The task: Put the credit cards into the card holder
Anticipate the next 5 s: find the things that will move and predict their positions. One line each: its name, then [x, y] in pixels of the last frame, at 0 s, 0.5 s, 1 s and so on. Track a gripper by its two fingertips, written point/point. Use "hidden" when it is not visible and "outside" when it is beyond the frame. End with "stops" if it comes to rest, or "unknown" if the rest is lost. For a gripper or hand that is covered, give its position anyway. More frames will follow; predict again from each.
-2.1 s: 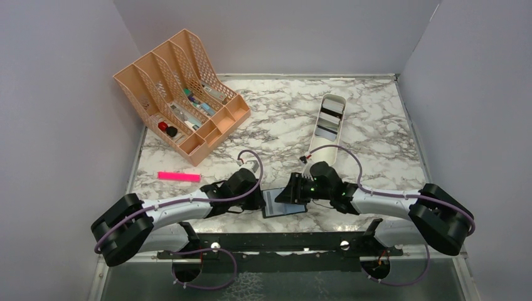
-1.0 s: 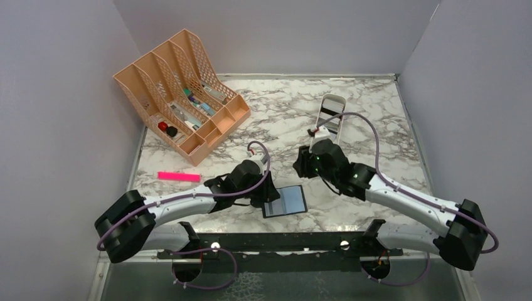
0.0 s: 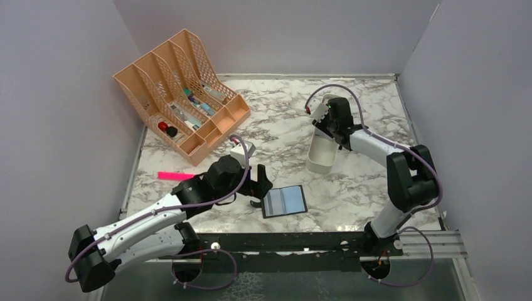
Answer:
robot's left gripper: [251, 176]/[271, 184] [239, 167]/[261, 174] [240, 170]/[262, 176] [241, 170]/[263, 175] [242, 172]/[264, 177] [242, 173]/[264, 178] [242, 174]/[263, 178] [242, 174]/[263, 179] [243, 175]/[264, 180] [240, 177]/[261, 181] [239, 185]/[258, 188]
robot's right gripper: [329, 126]/[335, 118] [330, 123]/[335, 115] [331, 114]/[335, 108] [329, 113]/[331, 111] [330, 112]/[330, 112] [329, 112]/[330, 111] [330, 108]/[332, 106] [327, 115]/[329, 112] [324, 120]/[326, 117] [324, 118]/[324, 118] [326, 109]/[326, 109]

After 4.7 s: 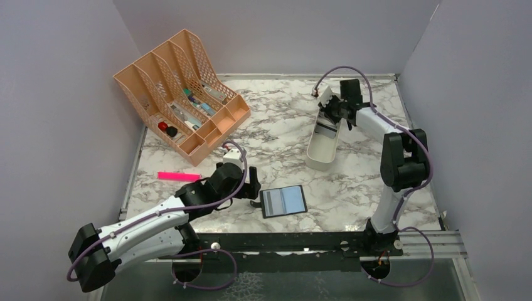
grey patterned credit card: hidden [327, 109] [308, 131] [294, 174] [283, 196] [288, 202] [293, 201] stops
robot's left gripper: [239, 182]/[259, 185] [239, 187]/[257, 189] [241, 187]/[259, 189] [248, 196]/[257, 197] [257, 200]/[257, 200] [259, 195]/[265, 196] [268, 202]/[268, 202] stops
robot's right gripper: [324, 115]/[324, 115] [329, 109]/[329, 109] [309, 127]/[309, 127] [295, 170]/[295, 170] [278, 198]/[278, 198] [289, 195]/[289, 195] stops

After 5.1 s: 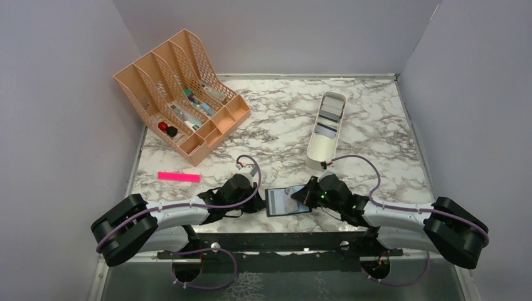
grey patterned credit card: [293, 199] [293, 199] [293, 199] [291, 198] [288, 198] [285, 199] [285, 200] [284, 200] [281, 202] [274, 205] [274, 203]
robot's right gripper: [293, 195]/[293, 195] [291, 195]/[291, 195] [292, 194]/[292, 194] [290, 194]/[290, 194] [286, 195]/[286, 195] [283, 198]/[288, 198] [284, 198]/[291, 198] [284, 198]/[293, 198] [279, 200]/[287, 200] [274, 202]/[279, 203] [273, 201]/[279, 202]

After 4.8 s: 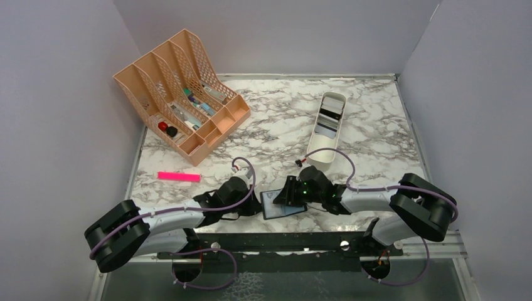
robot's left gripper: [264, 208]/[264, 208] [262, 200]/[265, 200] [256, 188]/[267, 190] [247, 187]/[267, 193] [244, 178]/[264, 186] [238, 176]/[259, 183] stops
robot's right gripper: [273, 202]/[278, 202] [277, 193]/[285, 192] [292, 150]/[303, 146] [322, 126]/[333, 120] [330, 121]/[339, 112] [327, 120]/[333, 111] [329, 111]/[334, 105] stops

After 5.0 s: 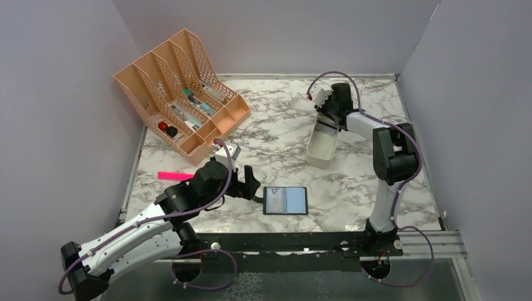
grey credit card with black stripe: hidden hidden hidden [322, 104] [320, 119] [317, 133] stops
robot's left gripper: [238, 176]/[259, 183] [238, 176]/[259, 183] [238, 176]/[259, 183] [245, 180]/[263, 185] [265, 179]/[278, 181] [256, 181]/[271, 183] [249, 178]/[266, 182] stops

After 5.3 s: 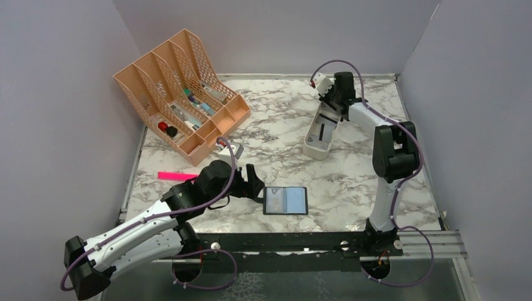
robot's right gripper: [334, 100]/[335, 98] [333, 100]/[333, 100] [329, 100]/[336, 93] [327, 111]/[335, 100] [332, 104]/[337, 96] [329, 108]/[338, 95] [332, 104]/[337, 97] [333, 104]/[336, 100] [336, 98]/[336, 97] [332, 99]/[334, 97] [329, 112]/[336, 101]

